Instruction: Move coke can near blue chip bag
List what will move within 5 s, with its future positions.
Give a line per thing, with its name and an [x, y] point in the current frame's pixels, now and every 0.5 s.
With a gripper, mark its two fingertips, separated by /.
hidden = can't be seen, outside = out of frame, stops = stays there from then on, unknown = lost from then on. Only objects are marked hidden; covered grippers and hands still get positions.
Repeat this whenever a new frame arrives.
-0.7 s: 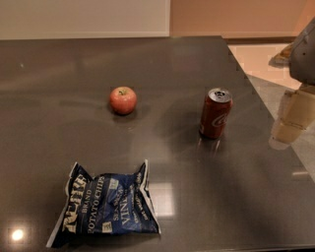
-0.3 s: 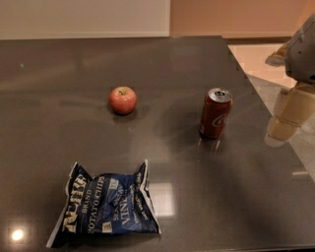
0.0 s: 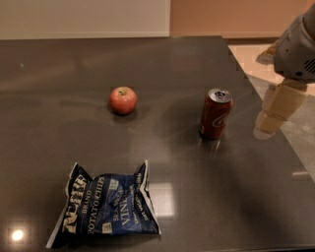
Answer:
red coke can: [216, 113] [216, 113] [215, 114] [215, 116] [215, 117] [213, 120] [206, 128] [196, 143] [186, 158] [180, 164] [178, 166]
robot gripper: [257, 60]/[261, 136] [241, 67]/[243, 135] [229, 77]/[231, 132] [219, 87]/[222, 128] [209, 97]/[213, 124] [206, 100]/[211, 124] [200, 105]/[207, 131] [187, 119]/[198, 149] [174, 133]/[189, 166] [167, 139]/[183, 172] [165, 142]/[181, 175]

